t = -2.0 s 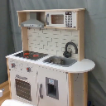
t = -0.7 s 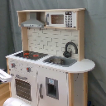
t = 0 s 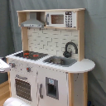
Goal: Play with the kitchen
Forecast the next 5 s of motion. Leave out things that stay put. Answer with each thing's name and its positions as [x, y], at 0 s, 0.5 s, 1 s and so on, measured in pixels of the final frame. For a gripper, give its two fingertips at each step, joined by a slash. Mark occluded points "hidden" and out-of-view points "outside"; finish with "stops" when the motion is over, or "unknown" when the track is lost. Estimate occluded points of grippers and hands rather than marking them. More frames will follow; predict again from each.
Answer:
gripper: [5, 59]/[11, 63] [3, 53]/[9, 59] [3, 51]/[8, 57] [6, 48]/[10, 55] [9, 45]/[12, 53] [9, 43]/[11, 53] [13, 40]/[14, 50] [19, 38]/[18, 48] [23, 37]/[21, 47] [26, 38]/[23, 48] [28, 41]/[24, 50]

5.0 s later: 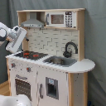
gripper: [28, 41]/[24, 50] [34, 42]/[28, 50] [38, 42]/[32, 49] [42, 43]/[35, 50] [47, 47]/[39, 53] [52, 53]/[43, 58] [56, 57]/[47, 61] [57, 57]/[48, 61] [57, 58]/[48, 61] [57, 60]/[48, 63] [56, 62]/[48, 64]

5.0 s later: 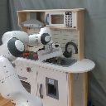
small steel pot: [57, 61] [58, 60] [57, 55] [52, 50] [42, 44] [37, 44] [33, 43] [31, 43] [30, 43] [28, 44] [26, 48]
gripper: [56, 62]/[48, 64] [51, 62]/[51, 62] [51, 57]/[51, 57] [46, 51]/[46, 51] [36, 46]/[36, 46] [31, 46]/[31, 46] [28, 45]/[28, 45] [26, 45]/[26, 45] [25, 45]/[25, 45] [23, 47]/[23, 47] [22, 53]/[22, 53]

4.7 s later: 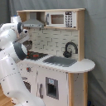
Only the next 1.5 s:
small steel pot: [26, 45] [26, 49] [26, 51] [26, 51]
gripper: [22, 48]/[22, 48] [22, 52]/[22, 52] [25, 50]/[19, 54] [25, 47]/[19, 50]

